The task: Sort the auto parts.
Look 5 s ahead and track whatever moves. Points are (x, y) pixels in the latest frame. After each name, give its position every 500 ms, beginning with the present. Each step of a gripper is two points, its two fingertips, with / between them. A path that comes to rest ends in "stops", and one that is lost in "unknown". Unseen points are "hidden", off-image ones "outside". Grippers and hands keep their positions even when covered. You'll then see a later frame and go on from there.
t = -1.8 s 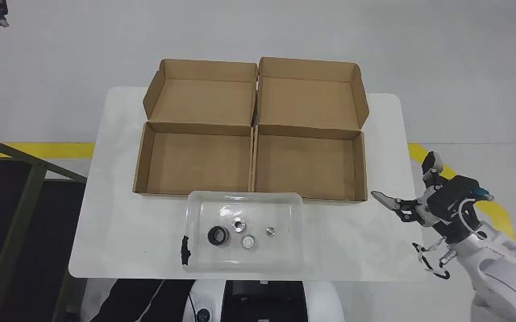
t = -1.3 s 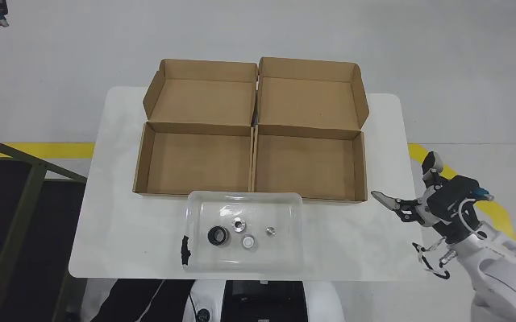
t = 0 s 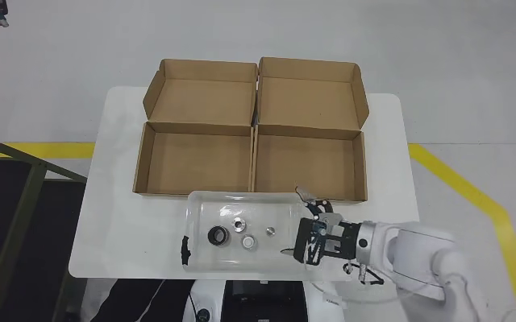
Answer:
small silver-topped part: (270, 231) (270, 231) (270, 231) (270, 231) (270, 231) (269, 231) (268, 231) (264, 214) (259, 198) (264, 172) (280, 138)
robot's right gripper: (283, 254)/(296, 190) (261, 260)/(266, 200) (263, 264)/(265, 207) (269, 256)/(272, 205) (269, 250)/(272, 210) (268, 240)/(270, 218) (269, 234)/(269, 227) (268, 231)/(268, 223) (261, 213)/(263, 204) (265, 174)/(269, 164) (283, 144)/(288, 134)

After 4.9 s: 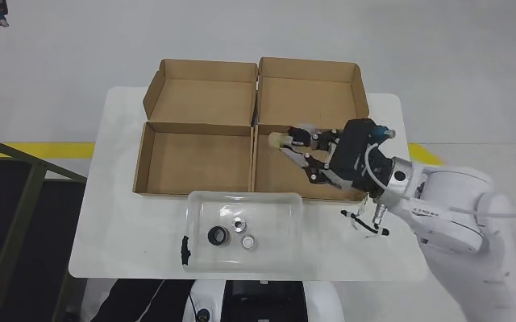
small silver-topped part: (280, 140) (282, 129) (293, 145) hidden (276, 163) stops
robot's right gripper: (282, 145)/(287, 135) (284, 132)/(289, 124) (287, 145)/(291, 139) (279, 160)/(282, 154) (273, 167)/(276, 161) (272, 166)/(275, 161) (266, 172)/(278, 152) (254, 185)/(271, 149) (249, 251)/(262, 192) (249, 268)/(257, 215) (247, 261)/(253, 222)

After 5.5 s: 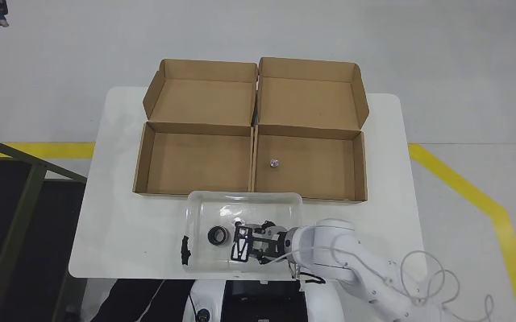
clear bottle with white cap: (248, 242) (252, 232) (256, 222) (271, 201) (297, 176) (299, 171) (281, 167) (293, 159) (297, 157) (294, 162) (293, 164)
robot's right gripper: (245, 255)/(250, 226) (245, 247)/(247, 231) (243, 238)/(247, 219) (252, 224)/(256, 199) (304, 184)/(307, 161) (292, 184)/(294, 161) (270, 175)/(278, 159) (288, 161)/(298, 149) (290, 158)/(299, 148) (288, 161)/(297, 152) (285, 164)/(294, 154)

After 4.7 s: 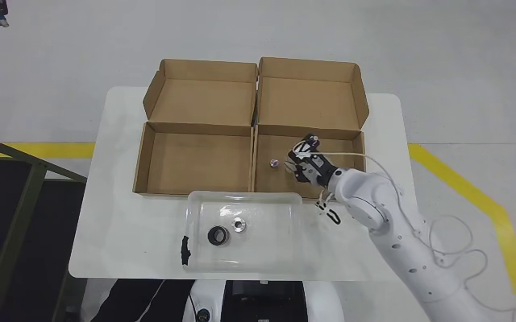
robot's right gripper: (286, 162)/(295, 153) (282, 169)/(299, 152) (277, 176)/(313, 135) (252, 221)/(280, 161) (235, 257)/(250, 193) (229, 261)/(239, 202) (233, 256)/(242, 204) (236, 245)/(243, 206) (235, 232)/(238, 217) (237, 232)/(241, 217) (228, 239)/(232, 220)

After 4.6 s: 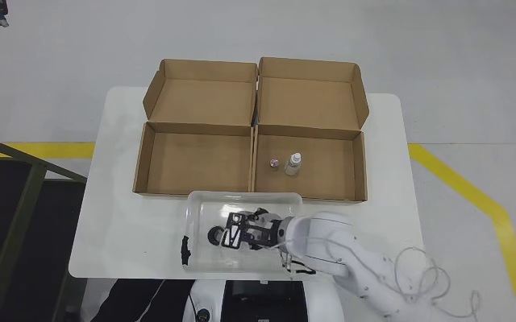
hollow metal cylinder: (238, 226) (231, 229) (245, 206) (258, 183) (266, 169) (252, 190) (250, 200) (250, 198) (249, 192) hidden hidden
robot's right gripper: (237, 233)/(240, 217) (227, 239)/(231, 219) (238, 212)/(245, 188) (281, 195)/(284, 167) (248, 175)/(254, 152) (235, 202)/(240, 181) (241, 208)/(248, 190) (241, 208)/(248, 190) (241, 195)/(248, 179) (227, 181)/(235, 165) (209, 172)/(216, 157)

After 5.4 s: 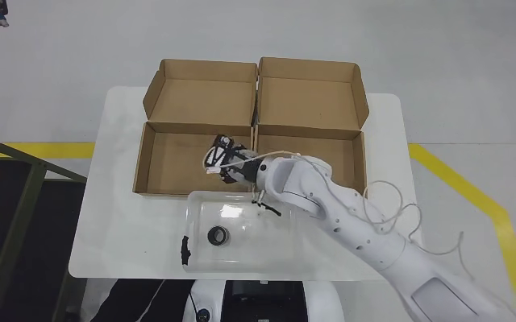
robot's right gripper: (209, 164)/(216, 150) (217, 166)/(224, 154) (220, 165)/(228, 154) (218, 172)/(232, 152) (198, 172)/(219, 140) (188, 212)/(206, 161) (200, 254)/(209, 194) (214, 257)/(220, 203) (214, 257)/(220, 212) (213, 246)/(215, 223) (208, 243)/(211, 218)

